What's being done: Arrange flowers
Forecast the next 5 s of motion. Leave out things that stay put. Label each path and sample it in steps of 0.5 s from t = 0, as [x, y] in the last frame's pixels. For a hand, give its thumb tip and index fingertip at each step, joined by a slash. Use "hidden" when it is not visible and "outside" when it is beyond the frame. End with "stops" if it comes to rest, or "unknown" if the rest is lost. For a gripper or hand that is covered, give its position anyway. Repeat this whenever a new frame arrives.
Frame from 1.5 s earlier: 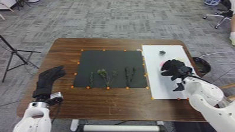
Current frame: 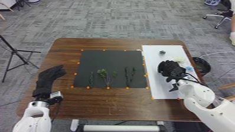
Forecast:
small white daisy: hidden hidden hidden [103, 55] hidden [80, 77] [82, 79] [84, 79] [83, 79] [84, 76] [84, 75]
left robot hand: [66, 73]/[63, 66] [58, 72]/[56, 65] [51, 71]/[48, 65] [46, 69]/[43, 64] [47, 68]/[45, 62] [50, 67]/[48, 62] [50, 67]/[48, 62] [49, 68]/[47, 63] [50, 69]/[48, 63] [52, 68]/[50, 63] [53, 68]/[51, 62]
right robot hand: [162, 74]/[159, 71] [141, 67]/[138, 65] [120, 61]/[116, 59] [99, 59]/[95, 57] [79, 75]/[75, 72] [80, 79]/[76, 75] [81, 83]/[78, 77] [85, 84]/[80, 78] [83, 83]/[79, 76] [84, 81]/[79, 73] [85, 80]/[80, 73]

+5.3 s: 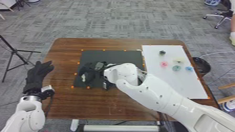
round pale teal flower: [177, 68] [177, 68] [177, 68] [177, 68] hidden [177, 68] [177, 68] [177, 68] hidden hidden [127, 50]
left robot hand: [54, 67]/[51, 62] [54, 67]/[52, 62] [54, 67]/[52, 62] [54, 67]/[52, 62] [54, 68]/[52, 62] [54, 71]/[52, 65] stops
right robot hand: [85, 82]/[79, 75] [83, 82]/[79, 75] [82, 83]/[78, 74] [84, 78]/[80, 68] [99, 56]/[94, 42] [151, 46]/[150, 33] [170, 58]/[171, 49] [173, 71]/[173, 63] [169, 68]/[168, 63] [157, 61]/[155, 59] [122, 53]/[120, 50]

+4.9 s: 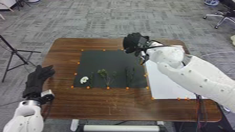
round pale teal flower: [127, 50] hidden hidden [89, 65] [90, 67] hidden [91, 67] stops
left robot hand: [54, 72]/[52, 66] [56, 70]/[54, 64] [58, 69]/[56, 63] [59, 67]/[57, 61] [58, 67]/[56, 61] [59, 68]/[56, 62] [59, 69]/[57, 63] [58, 71]/[56, 65] [58, 72]/[56, 66] stops
right robot hand: [126, 52]/[124, 48] [108, 60]/[106, 56] [91, 68]/[87, 64] [89, 67]/[85, 63] [91, 70]/[87, 66] [93, 69]/[88, 63] [99, 54]/[92, 42] [146, 42]/[145, 28] [182, 52]/[186, 42] [184, 68]/[188, 61] [178, 71]/[180, 67]

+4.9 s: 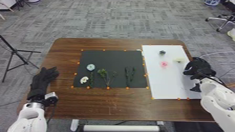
small blue flower: [189, 69] hidden hidden hidden hidden hidden [102, 69] stops
right robot hand: [184, 73]/[185, 69] [156, 61]/[157, 57] [128, 49]/[128, 45] [105, 57]/[103, 53] [100, 69]/[96, 65] [101, 72]/[98, 66] [99, 72]/[96, 64] [102, 64]/[98, 56] [145, 40]/[145, 30] [157, 59]/[158, 51] [160, 68]/[159, 62]

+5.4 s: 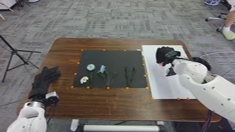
pink flower: [162, 63] [145, 47] [111, 54] [110, 66] [110, 69] stops
large cream flower: hidden hidden [179, 60] [179, 60] [179, 60] [179, 60] [179, 60] [179, 60] [179, 60] [179, 61] [177, 65]
left robot hand: [61, 73]/[58, 67] [61, 73]/[58, 67] [62, 73]/[59, 66] [62, 72]/[59, 66] [63, 72]/[60, 66] [63, 72]/[61, 66] [63, 73]/[61, 66] [62, 74]/[60, 67] [54, 67]/[51, 62] [38, 58]/[33, 52] [35, 65]/[30, 58]
right robot hand: [163, 65]/[158, 62] [149, 48]/[140, 44] [116, 53]/[106, 51] [114, 63]/[106, 63] [115, 67]/[106, 66] [113, 65]/[106, 61] [135, 50]/[135, 38] [166, 52]/[170, 38] [175, 62]/[178, 54] [175, 67]/[175, 62] [173, 65]/[173, 62]

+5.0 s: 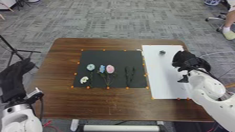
large cream flower: [177, 65] [141, 58] [124, 61] [126, 64] [128, 64] [128, 65] stops
left robot hand: [35, 65]/[30, 58] [35, 70]/[31, 63] [40, 72]/[35, 65] [44, 72]/[40, 65] [46, 71]/[42, 65] [47, 71]/[43, 65] [48, 71]/[43, 65] [49, 71]/[44, 65] [49, 70]/[45, 65] stops
right robot hand: [173, 65]/[173, 62] [139, 58]/[138, 55] [123, 60]/[121, 57] [124, 63]/[123, 60] [128, 59]/[126, 53] [129, 53]/[128, 44] [133, 49]/[131, 38] [144, 53]/[143, 45] [156, 57]/[154, 52] [162, 58]/[160, 55] [159, 55]/[156, 51]

